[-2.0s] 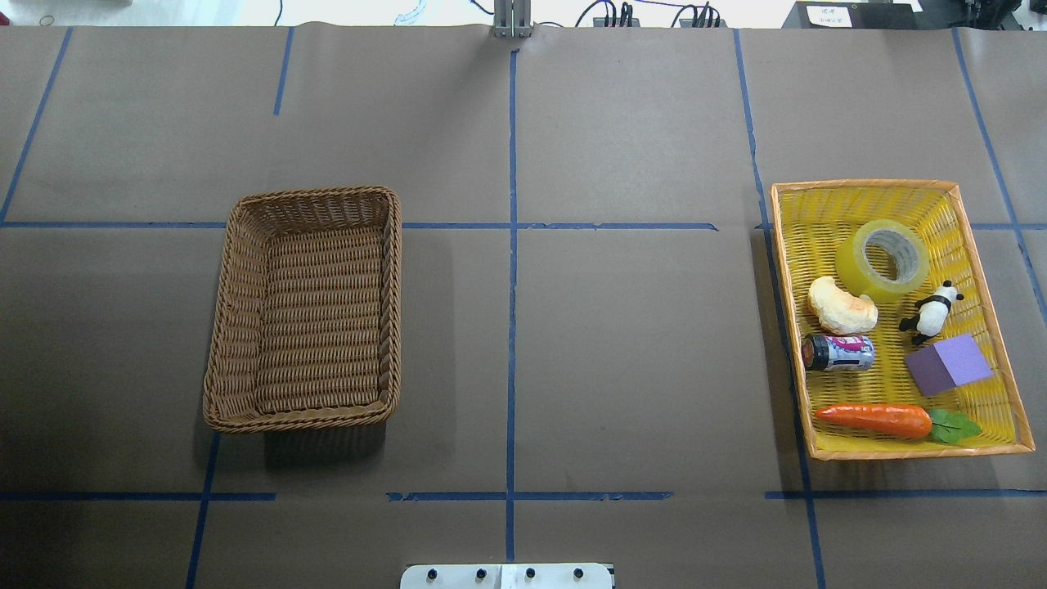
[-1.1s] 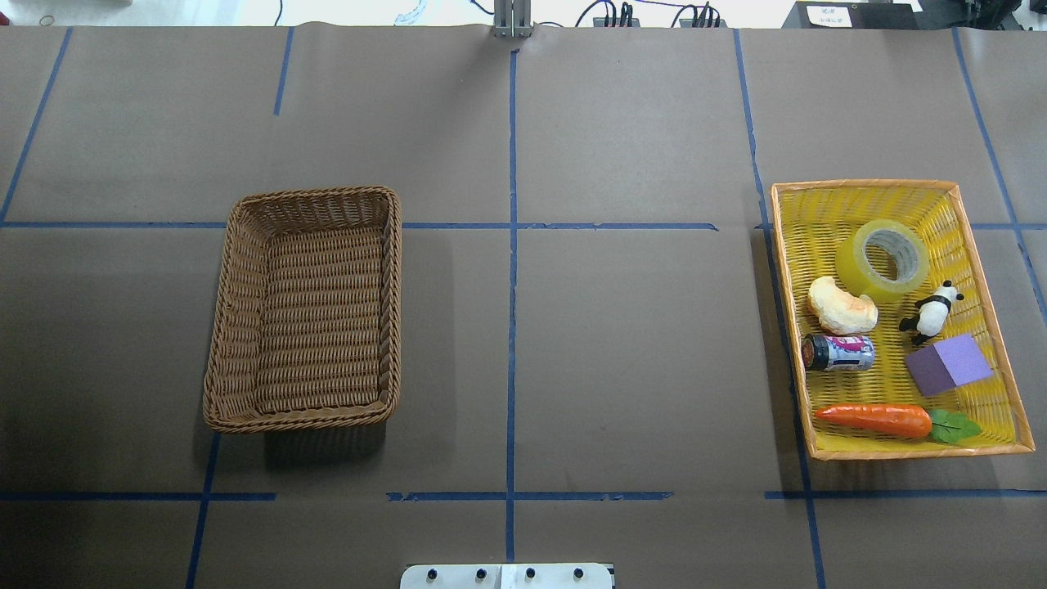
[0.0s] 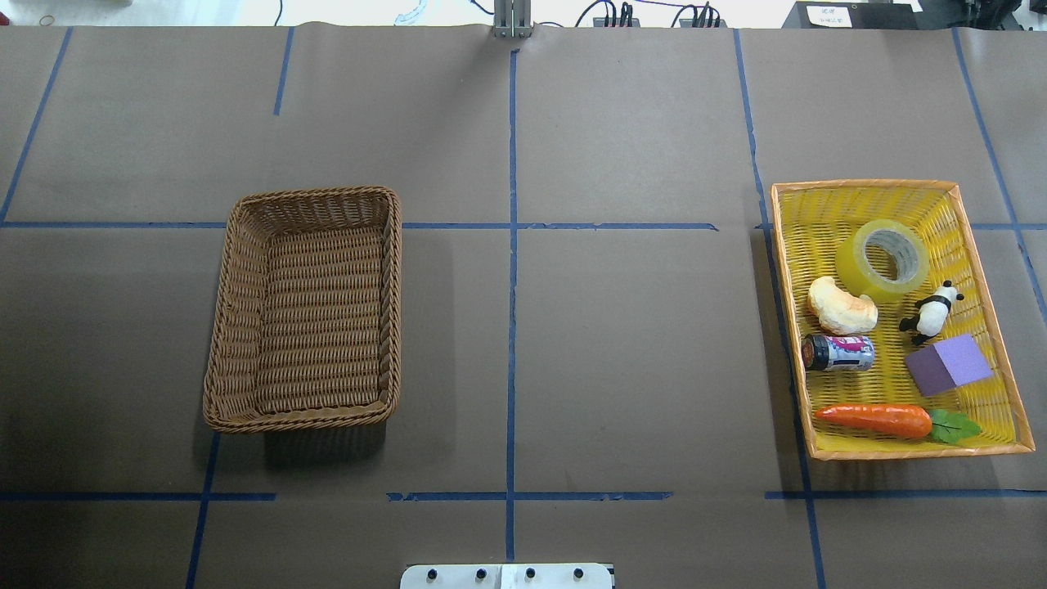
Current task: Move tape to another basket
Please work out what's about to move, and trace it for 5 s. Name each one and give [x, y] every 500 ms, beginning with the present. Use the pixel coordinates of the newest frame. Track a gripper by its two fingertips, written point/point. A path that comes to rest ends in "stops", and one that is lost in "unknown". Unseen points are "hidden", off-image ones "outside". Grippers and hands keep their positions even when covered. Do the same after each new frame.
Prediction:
robot's right gripper: outside outside [989, 203]/[1045, 202] [920, 200]/[976, 197] [876, 209]/[931, 205] [872, 227]/[925, 223] [876, 245]/[929, 239] [873, 254]/[926, 248] [880, 260]/[932, 254] [893, 261]/[919, 258] [896, 250]/[908, 249]

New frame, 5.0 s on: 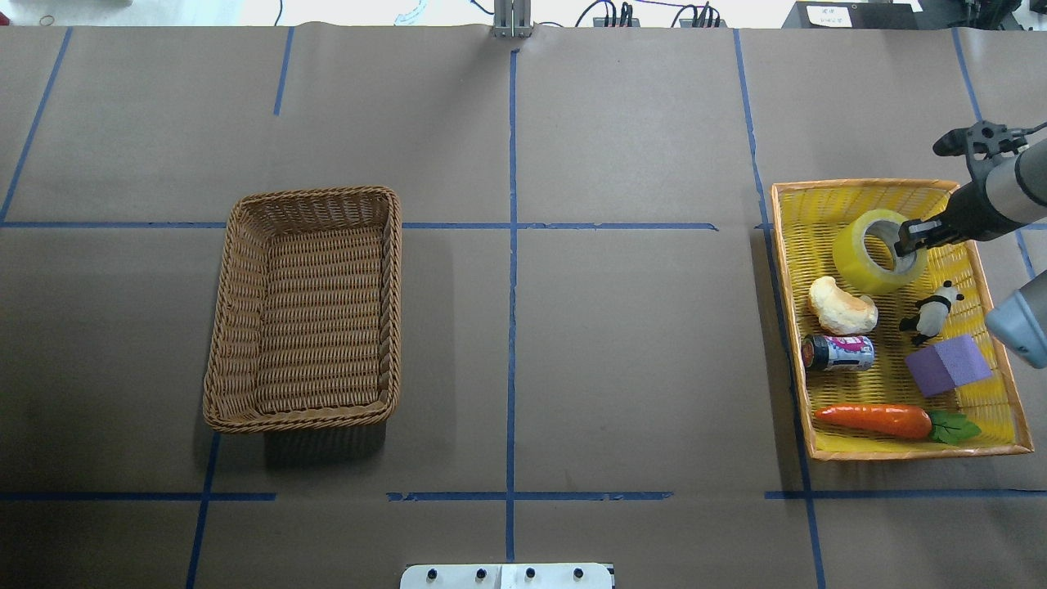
yellow tape roll: [877, 252] [887, 205] [843, 185] [756, 189] [713, 198] [641, 259] [568, 319] [529, 366] [506, 393] [484, 416] [474, 427]
robot's left gripper: outside outside outside outside/[40, 149] [99, 202]/[138, 170] [173, 241]/[194, 194] [232, 270]/[234, 202] [292, 310]/[278, 224] [374, 366]/[368, 278] [409, 384]/[406, 296] [441, 395]/[439, 306]
robot's right gripper: [896, 250]/[908, 249] [909, 205]/[921, 205] [856, 195]/[868, 199] [765, 203]/[775, 209] [725, 216]/[733, 225] [678, 250]/[684, 260] [577, 336]/[581, 345] [531, 385]/[535, 393] [515, 407]/[519, 415] [491, 429]/[495, 437] [481, 441]/[486, 449]

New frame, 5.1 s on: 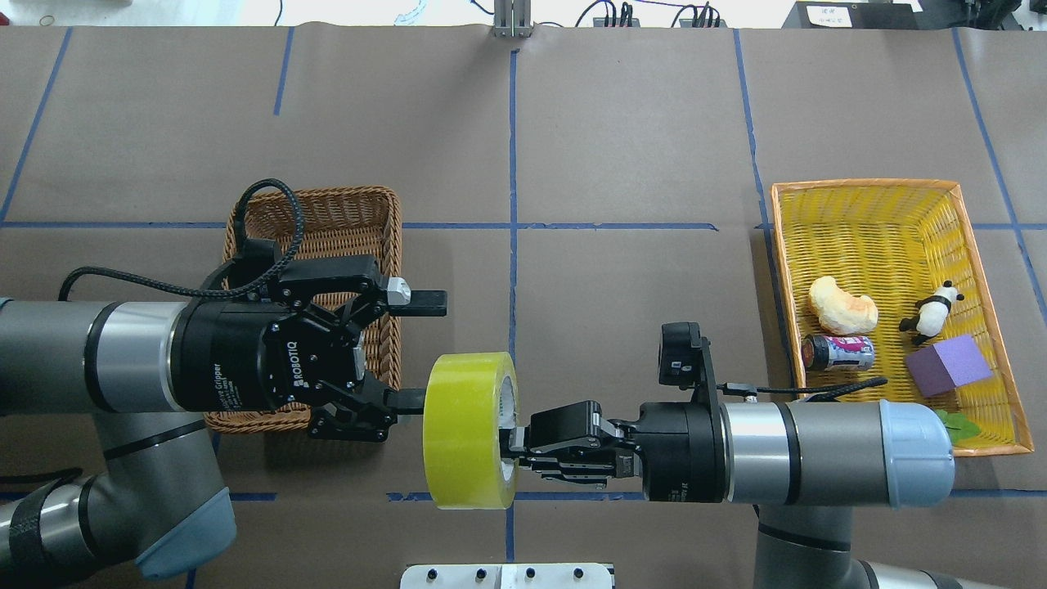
yellow tape roll: [471, 430] [466, 430] [466, 429] [466, 428] [462, 431] [443, 410] [403, 364] [369, 336] [335, 309] [303, 301] [302, 312]
robot's left gripper: [449, 396]/[448, 307] [468, 411]/[470, 321] [474, 418]/[476, 330] [485, 403]/[487, 349] [490, 391]/[491, 370] [482, 387]/[483, 366] [425, 319]/[429, 301] [400, 292]/[409, 278] [373, 285]/[385, 277] [337, 291]/[351, 288] [337, 317]/[351, 316]
robot's right gripper: [479, 442]/[484, 450] [475, 442]/[480, 450] [476, 442]/[481, 451] [476, 439]/[480, 447] [481, 424]/[497, 455] [486, 418]/[504, 454] [510, 363]/[532, 398] [593, 249]/[632, 282] [679, 197]/[733, 212] [792, 182]/[853, 171] [885, 175]/[947, 154]

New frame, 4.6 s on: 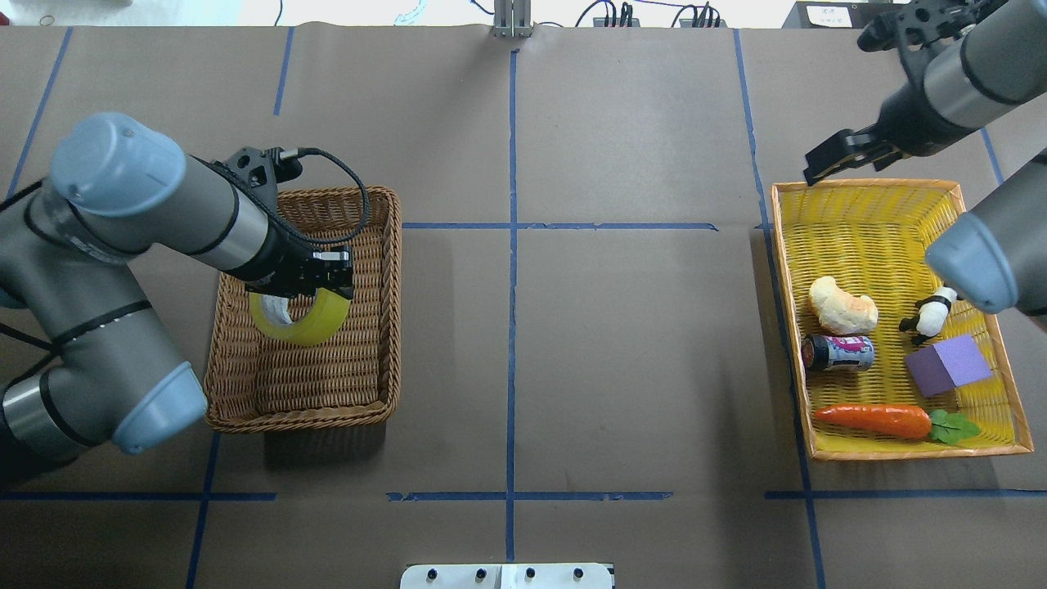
yellow tape roll: [299, 303] [303, 313] [312, 317] stops
robot's left gripper: [336, 295]/[350, 292] [336, 318]/[350, 317] [311, 306]/[353, 304] [233, 244]/[296, 239] [35, 211]/[97, 216] outside outside outside outside outside outside
robot's right gripper: [807, 181]/[869, 167] [895, 174]/[958, 152] [933, 170]/[995, 148] [996, 190]/outside outside outside outside stops

